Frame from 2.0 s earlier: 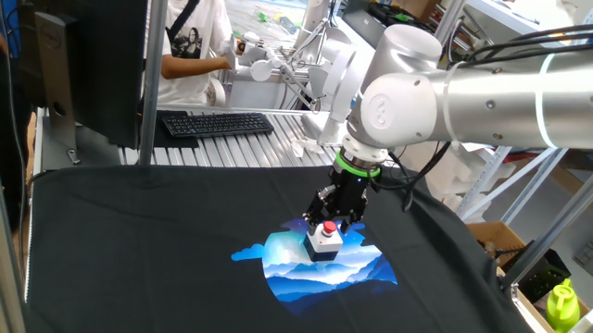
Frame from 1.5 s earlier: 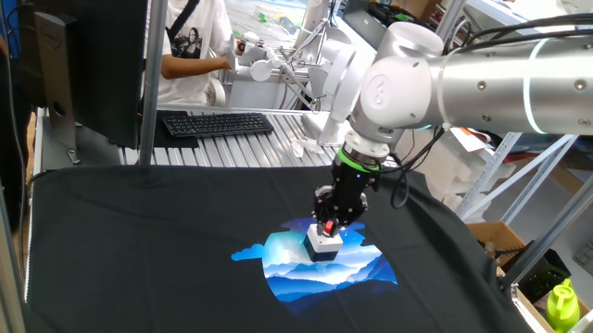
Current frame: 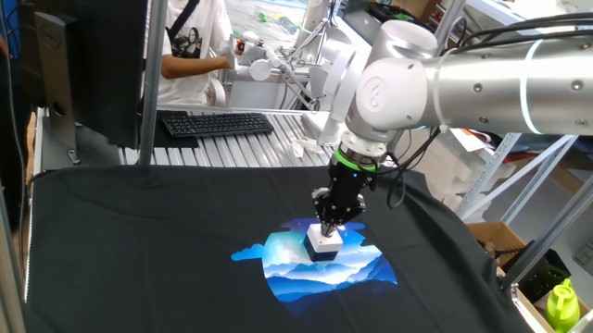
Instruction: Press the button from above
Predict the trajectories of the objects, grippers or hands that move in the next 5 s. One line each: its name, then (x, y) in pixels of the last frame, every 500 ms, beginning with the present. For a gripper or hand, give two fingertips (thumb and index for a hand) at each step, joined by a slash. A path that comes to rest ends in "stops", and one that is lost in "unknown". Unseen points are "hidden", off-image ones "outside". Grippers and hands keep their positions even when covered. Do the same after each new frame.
operator's hand: (236, 56)/(241, 60) (236, 54)/(241, 59) (236, 53)/(241, 57) (237, 51)/(242, 56) (238, 50)/(244, 54) (240, 49)/(245, 54) (242, 49)/(248, 54) (244, 50)/(249, 54) (245, 51)/(251, 56) (247, 53)/(253, 58) (248, 55)/(254, 60)
gripper: (323, 234)/(323, 234) (322, 231)/(322, 231) (322, 228)/(322, 228) (324, 223)/(324, 223) (325, 218)/(325, 218) (326, 214)/(326, 214) (329, 213)/(329, 213) (331, 211)/(331, 211) (333, 210)/(333, 210) (335, 214)/(335, 214) (335, 216)/(335, 216)

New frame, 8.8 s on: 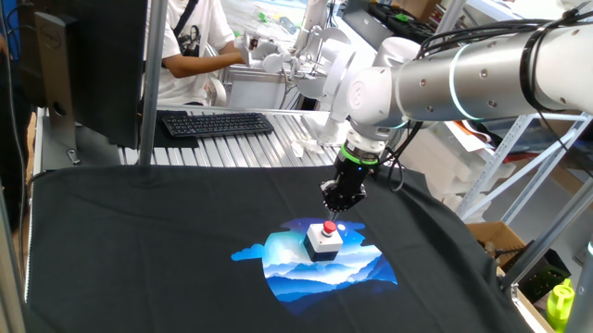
operator's hand: (247, 50)/(253, 56) (246, 49)/(251, 57) (246, 48)/(250, 58) (245, 47)/(248, 59) (245, 49)/(248, 61) (246, 50)/(249, 61) (246, 51)/(250, 61) (245, 48)/(250, 59) (245, 44)/(249, 56) (245, 43)/(249, 56) (252, 54)/(264, 64)

